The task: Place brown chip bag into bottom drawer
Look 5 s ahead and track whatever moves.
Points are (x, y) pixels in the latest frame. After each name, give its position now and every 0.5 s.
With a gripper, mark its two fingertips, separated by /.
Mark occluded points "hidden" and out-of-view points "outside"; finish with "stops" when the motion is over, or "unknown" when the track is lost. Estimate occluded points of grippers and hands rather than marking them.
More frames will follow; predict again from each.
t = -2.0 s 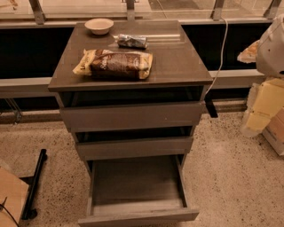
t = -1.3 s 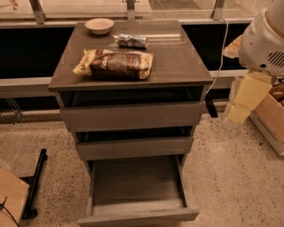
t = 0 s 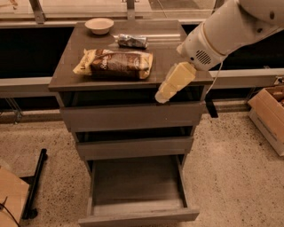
brown chip bag: (114, 64) (114, 64) (114, 64) (114, 64) (114, 64) (114, 64) (114, 64) (114, 65) (116, 60) (117, 61) (117, 80)
robot gripper: (160, 99)/(177, 50) (142, 87)/(161, 46) (135, 82)/(154, 44) (130, 80)/(150, 46) (121, 75)/(139, 48) (119, 73)/(135, 49) (117, 72)/(132, 51) (120, 69)/(128, 56) (124, 61)/(130, 53) (127, 61)/(132, 53) (126, 80)/(131, 71)

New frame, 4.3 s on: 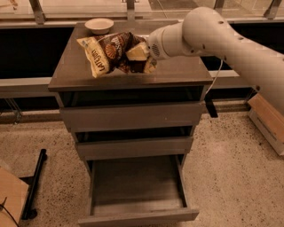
brown chip bag: (118, 54) (117, 74) (117, 93) (116, 117) (114, 148) (121, 167) (128, 181) (126, 181) (128, 183) (131, 185) (138, 191)
robot gripper: (127, 55)/(132, 47) (126, 74)/(131, 65) (126, 93)/(131, 83) (124, 117)/(129, 107) (123, 148)/(128, 138) (128, 167)/(132, 159) (135, 182)/(138, 174) (133, 182)/(136, 174) (134, 183)/(137, 176) (137, 185)/(139, 178) (143, 191)/(145, 184)

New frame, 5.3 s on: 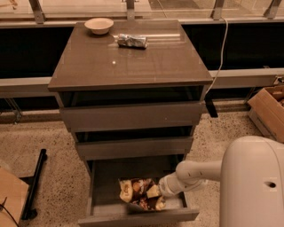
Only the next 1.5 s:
brown chip bag: (142, 194) (148, 195) stops
robot gripper: (147, 194)/(149, 188) (153, 195)/(155, 188) stops

